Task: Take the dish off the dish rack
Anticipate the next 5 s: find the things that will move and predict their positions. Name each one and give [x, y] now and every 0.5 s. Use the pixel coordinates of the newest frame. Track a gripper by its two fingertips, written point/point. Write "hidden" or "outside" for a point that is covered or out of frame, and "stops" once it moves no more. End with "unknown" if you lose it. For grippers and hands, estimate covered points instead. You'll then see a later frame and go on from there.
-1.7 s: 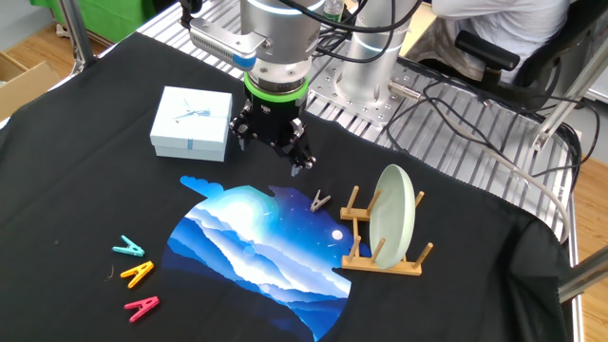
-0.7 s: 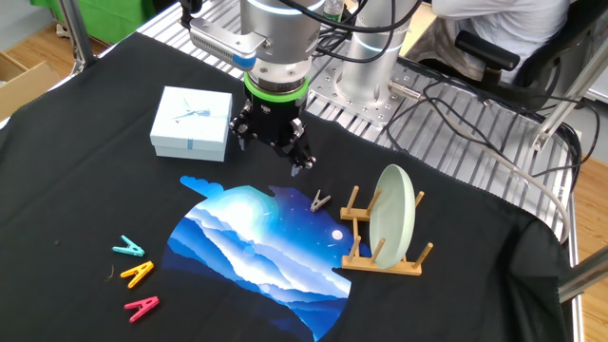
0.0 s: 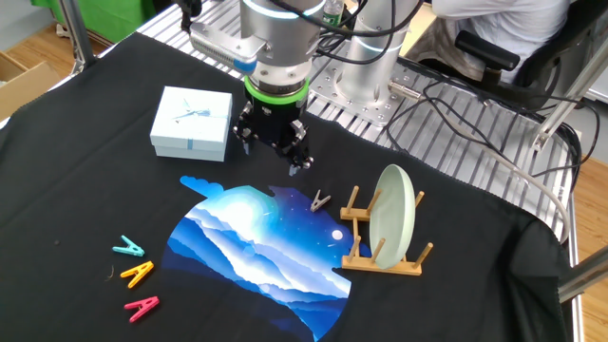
black robot gripper: [247, 152]/[291, 174] [259, 160]/[284, 171] [272, 167]/[276, 169] [280, 167]/[285, 169] [293, 167]/[297, 169] [306, 168]/[311, 169] [319, 168]/[325, 170] [335, 167]/[341, 168] [344, 164]/[349, 166] [352, 167]/[357, 169] [355, 168]/[360, 169]

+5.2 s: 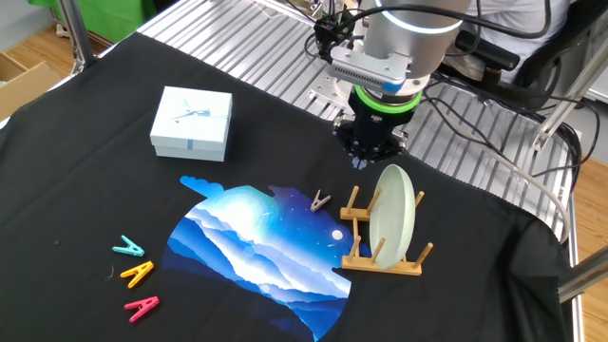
black robot gripper: [355, 167]/[360, 169] [355, 168]/[360, 170] [355, 168]/[360, 169] [355, 167]/[360, 169] [355, 167]/[360, 168] [356, 167]/[361, 169] [367, 174]/[372, 175] [377, 175]/[390, 180] [387, 177]/[408, 184] [392, 183]/[418, 192] [393, 193]/[421, 203]

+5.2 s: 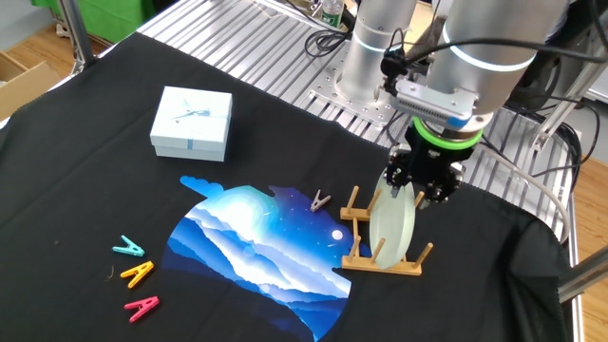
pale green dish: [392, 217] [392, 217] [393, 216] [393, 215] [389, 214] [387, 214] [385, 214] [384, 213] [384, 212] [386, 208] [387, 203]
wooden dish rack: [384, 236] [384, 236] [383, 235] [380, 233] [375, 229] stops
black robot gripper: [393, 197]/[422, 208] [392, 203]/[421, 214] [392, 207]/[419, 218] [396, 210]/[415, 217] [397, 209]/[412, 216] [396, 208]/[410, 215] [396, 207]/[410, 214] [395, 205]/[410, 214] [394, 204]/[409, 212] [394, 198]/[410, 207] [395, 192]/[412, 201]

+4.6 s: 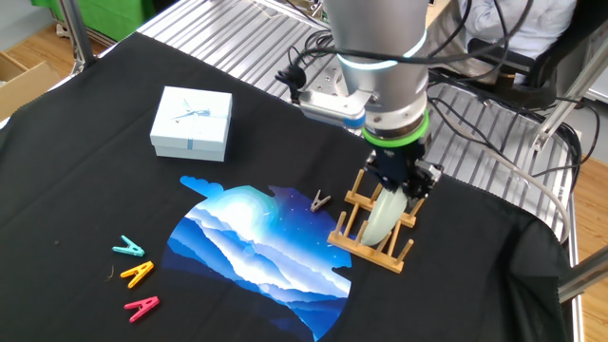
pale green dish: [387, 207] [388, 202] [390, 196] [392, 187] [385, 178] [362, 174] [333, 178] [304, 184] [290, 189] [281, 194] [271, 199]
black robot gripper: [394, 197]/[410, 206] [395, 190]/[412, 200] [397, 184]/[414, 194] [400, 174]/[417, 184] [396, 164]/[413, 176] [378, 159]/[394, 172] [350, 163]/[366, 177] [320, 170]/[336, 184] [307, 177]/[322, 190] [297, 184]/[313, 195] [288, 191]/[303, 200]

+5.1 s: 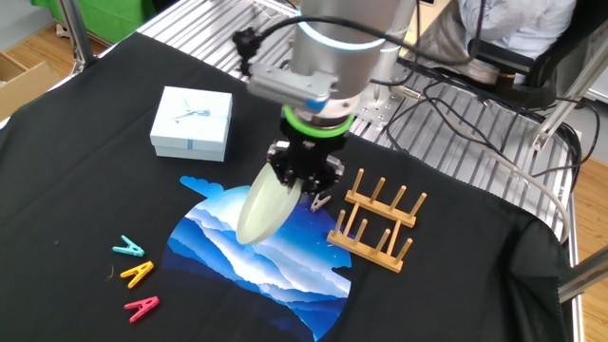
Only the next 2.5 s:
pale green dish: [271, 199] [272, 206] [273, 213] [278, 231] [284, 246] [284, 247]
black robot gripper: [288, 191]/[303, 200] [286, 195]/[302, 205] [286, 199]/[301, 206] [283, 200]/[304, 208] stops

